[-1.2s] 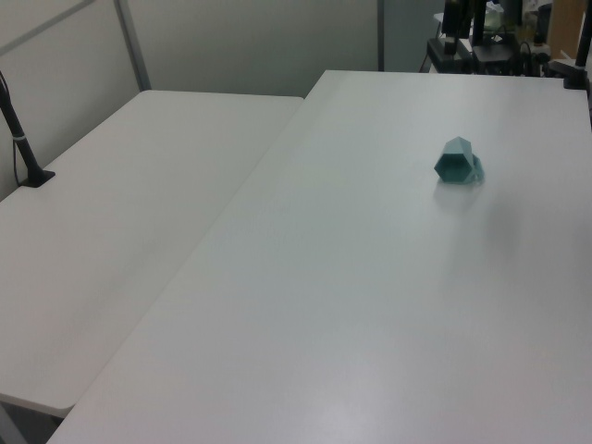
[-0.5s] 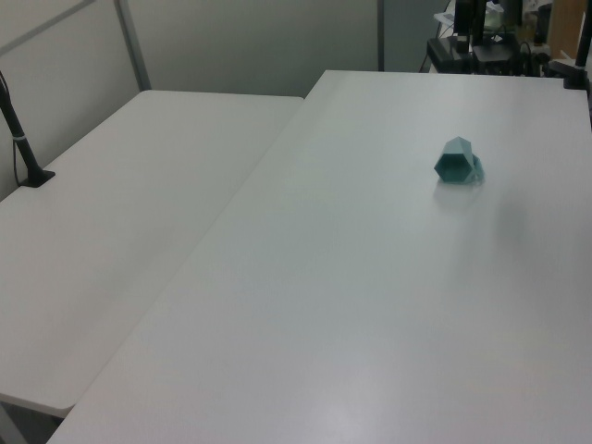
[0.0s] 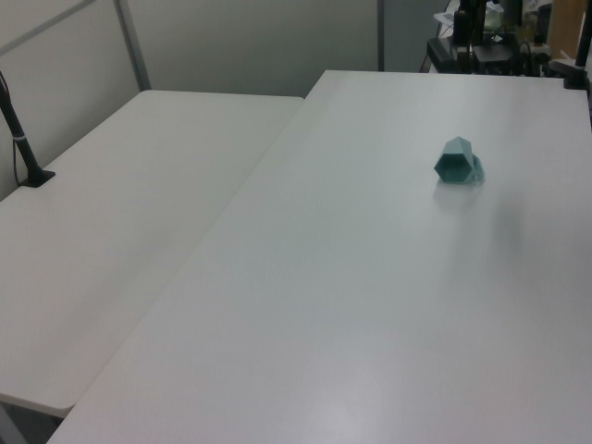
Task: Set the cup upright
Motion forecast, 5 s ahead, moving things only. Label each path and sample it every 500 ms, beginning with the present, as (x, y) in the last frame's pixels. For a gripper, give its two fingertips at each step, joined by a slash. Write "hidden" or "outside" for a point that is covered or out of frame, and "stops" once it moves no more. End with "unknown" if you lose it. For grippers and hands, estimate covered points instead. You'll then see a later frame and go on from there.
teal faceted cup: (459, 161) (459, 161) (459, 161) (459, 161) (459, 161) (459, 161) (459, 161) (456, 161) (453, 161) (452, 149) (449, 132)
black robot gripper: (462, 60)/(460, 45) (453, 92)/(450, 83) (446, 136)/(441, 132) (445, 177)/(441, 168) (447, 183)/(447, 165) (451, 189)/(451, 168) (450, 182)/(450, 163) (449, 176)/(449, 164) (447, 171)/(447, 166) (447, 150)/(446, 146) (450, 121)/(448, 120)

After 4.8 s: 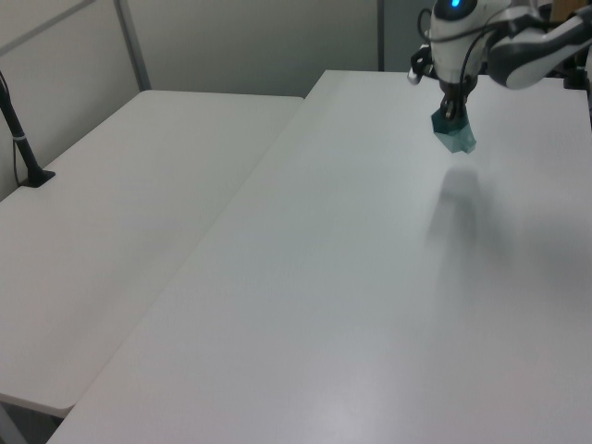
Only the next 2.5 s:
teal faceted cup: (453, 130) (439, 137) (423, 157) (417, 185) (415, 188) (414, 189)
black robot gripper: (450, 120)/(449, 117) (450, 124)/(445, 124) (436, 140)/(432, 142) (430, 167)/(426, 170) (434, 169)/(421, 176) (434, 148)/(411, 160)

